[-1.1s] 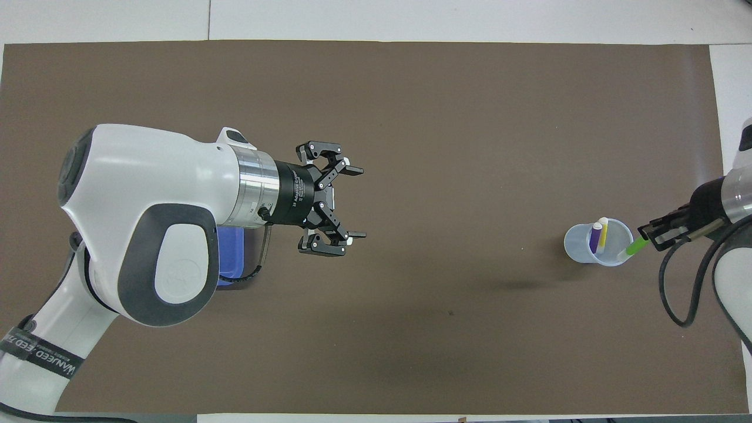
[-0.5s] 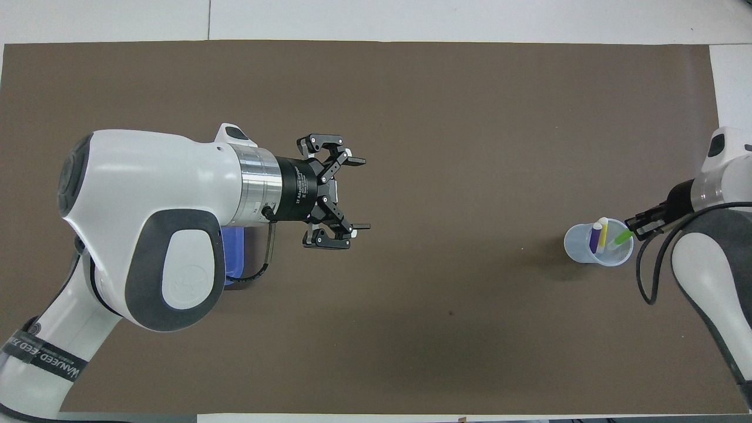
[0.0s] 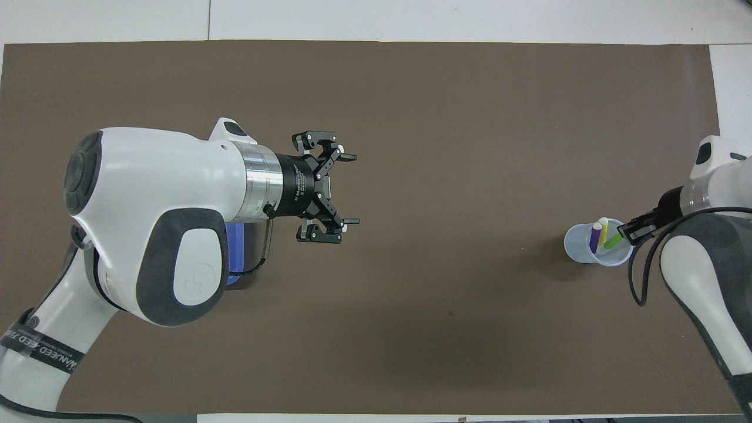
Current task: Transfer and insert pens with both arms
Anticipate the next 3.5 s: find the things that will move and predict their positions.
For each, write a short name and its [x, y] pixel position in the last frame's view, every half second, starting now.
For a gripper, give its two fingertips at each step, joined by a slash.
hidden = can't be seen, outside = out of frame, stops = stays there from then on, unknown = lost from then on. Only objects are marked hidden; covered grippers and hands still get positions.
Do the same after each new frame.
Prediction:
robot's left gripper: [350, 159]/[353, 216] [315, 175]/[306, 229] [231, 181]/[190, 221] [146, 186]/[81, 196] [130, 208]/[66, 204] [120, 199]/[55, 196] [117, 198]/[52, 197] [111, 197]/[44, 195]
robot's right gripper: [634, 225]/[621, 231] [678, 208]/[631, 230] [712, 225]/[655, 237] [707, 230]/[652, 238] [723, 207]/[663, 211] [720, 206]/[658, 208] [725, 206]/[663, 207] [732, 203]/[669, 205]

